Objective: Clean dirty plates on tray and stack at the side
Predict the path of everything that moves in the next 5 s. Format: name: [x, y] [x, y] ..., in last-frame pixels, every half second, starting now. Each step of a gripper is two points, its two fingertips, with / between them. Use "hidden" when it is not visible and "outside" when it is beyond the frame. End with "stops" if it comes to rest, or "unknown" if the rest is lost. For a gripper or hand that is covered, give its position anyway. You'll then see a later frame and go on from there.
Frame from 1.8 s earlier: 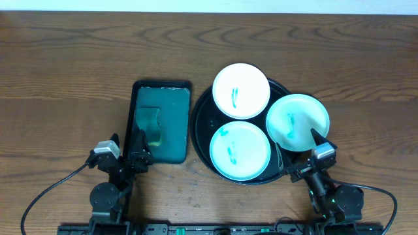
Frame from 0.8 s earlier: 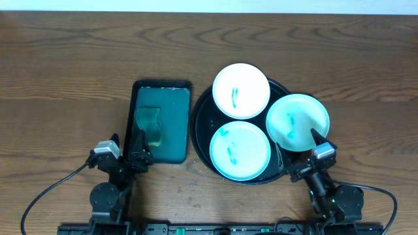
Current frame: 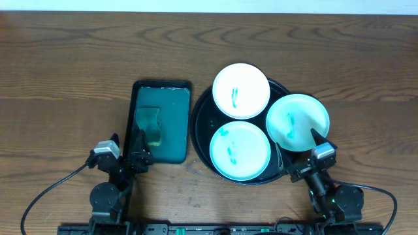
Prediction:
green and yellow sponge: [149, 127] [149, 127] [149, 127] [149, 127] [149, 127] [149, 127] [150, 133] [150, 134] [150, 134] stops
robot's left gripper: [117, 135]/[142, 132] [117, 134]/[141, 131] [110, 128]/[137, 125] [111, 119]/[140, 112] [119, 129]/[146, 121] [139, 126]/[152, 124] [147, 131]/[149, 130] [143, 123]/[144, 122] [142, 128]/[151, 126] [143, 130]/[155, 127] [151, 133]/[152, 133]
robot's right gripper: [278, 143]/[310, 131] [280, 141]/[312, 129] [282, 143]/[315, 131] [283, 105]/[316, 97] [256, 126]/[283, 122] [254, 141]/[279, 139] [260, 137]/[275, 138] [252, 152]/[266, 152] [256, 147]/[268, 146] [260, 148]/[274, 149] [255, 151]/[274, 151]

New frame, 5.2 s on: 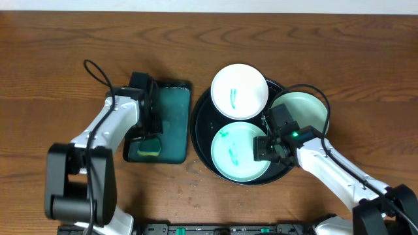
green and yellow sponge: [150, 139] [157, 133] [205, 142] [230, 146] [221, 140] [224, 138] [220, 137] [216, 136] [214, 135] [236, 133] [234, 141]
mint green plate: [241, 151] [234, 148] [234, 148] [234, 148] [232, 146] [230, 145] [230, 145] [229, 145] [229, 144] [228, 140] [228, 140]
mint green plate: [298, 120] [298, 120] [298, 120] [298, 120] [298, 123] [298, 125] [297, 125] [296, 124] [296, 125] [300, 133] [300, 135]
white plate: [240, 91] [240, 91] [240, 91] [240, 91] [242, 90] [244, 90] [243, 90] [242, 90] [243, 89] [254, 89] [256, 89]
robot's left gripper: [149, 136]/[150, 135] [157, 130]/[159, 130] [225, 129]/[226, 129] [227, 146]/[229, 146] [207, 133]/[208, 134] [242, 138]/[243, 138] [231, 132]/[232, 132] [205, 127]/[207, 128] [204, 132]/[206, 133] [241, 127]/[243, 127] [236, 144]/[237, 144]
robot's right gripper: [254, 151]/[274, 151] [261, 146]/[261, 146] [262, 146]/[262, 146] [262, 146]/[262, 146] [259, 147]/[259, 147] stops

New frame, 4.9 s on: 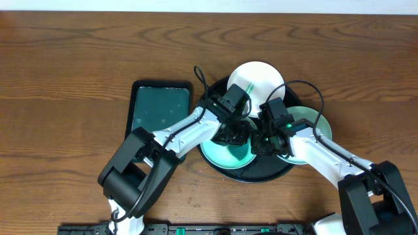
green and yellow sponge: [239, 144] [216, 130] [218, 125] [219, 124] [220, 122] [212, 116] [218, 138] [220, 144] [216, 139] [180, 124] [153, 125]
robot's left gripper: [241, 143]/[242, 143] [208, 124]/[209, 125] [217, 117]/[219, 117] [247, 121]/[248, 122] [221, 110]/[222, 110] [199, 115]/[200, 116] [218, 132]/[219, 132] [240, 142]/[241, 142] [204, 139]/[205, 139] [185, 122]/[187, 122] [143, 119]/[145, 118]

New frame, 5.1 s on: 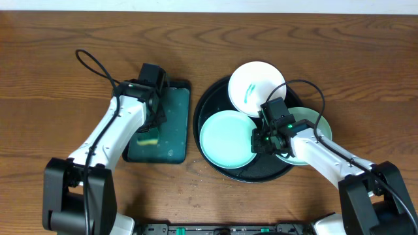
mint green plate: [229, 139] [231, 117] [174, 97] [161, 92] [161, 90] [161, 92] [161, 94] [160, 94] [174, 92] [266, 85] [330, 101]
robot's left gripper: [142, 123]/[149, 121] [121, 117]/[148, 109] [105, 126]/[134, 117] stops
robot's right gripper: [257, 145]/[257, 145] [261, 112]/[261, 112] [203, 90]/[203, 90] [191, 84]/[191, 84] [192, 81]/[192, 81] [190, 82]/[190, 82] [188, 84]/[188, 84] [187, 83]/[187, 83] [206, 81]/[206, 81] [292, 81]/[292, 81] [395, 125]/[395, 125]

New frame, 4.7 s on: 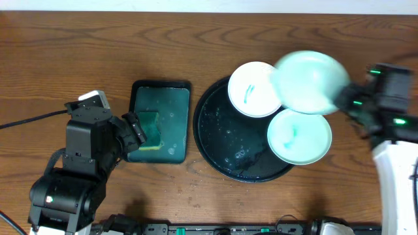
mint green plate: [310, 82] [343, 114] [354, 127] stops
mint green plate: [300, 136] [300, 136] [300, 136] [299, 134] [299, 131] [270, 137] [242, 144] stops
robot's left gripper: [105, 126]/[135, 116] [105, 126]/[135, 116] [105, 126]/[135, 116] [105, 126]/[135, 116] [105, 126]/[135, 116] [105, 126]/[135, 116] [105, 126]/[135, 116] [114, 122]/[143, 113] [138, 132]/[154, 128] [144, 132]/[148, 130] [148, 132]/[149, 131]
robot's right gripper: [345, 96]/[345, 96] [396, 140]/[396, 140] [366, 139]/[373, 149] [327, 120]/[344, 130] [325, 142]/[328, 143] [305, 136]/[305, 136] [270, 146]/[270, 146] [272, 132]/[280, 132] [274, 134]/[282, 134] [275, 138]/[283, 138] [276, 138]/[282, 138]

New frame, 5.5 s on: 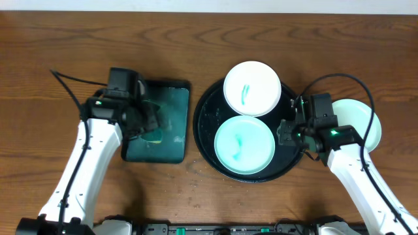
green and yellow sponge: [152, 123] [175, 121] [228, 130] [235, 135] [242, 140] [245, 142] [233, 137] [233, 133] [247, 142] [244, 150] [236, 153]
white plate: [252, 89] [252, 89] [257, 89] [258, 89] [259, 90] stops
robot's left gripper: [150, 123]/[152, 122] [176, 122]/[178, 122] [229, 129]/[231, 129] [227, 145]/[229, 145] [243, 136]/[245, 136] [242, 143]/[244, 143] [215, 131]/[217, 132] [222, 130]/[224, 130] [257, 142]/[258, 142] [242, 152]/[243, 152] [216, 134]/[218, 135]
robot's right gripper: [278, 131]/[293, 132] [269, 139]/[274, 139] [268, 141]/[268, 141] stops

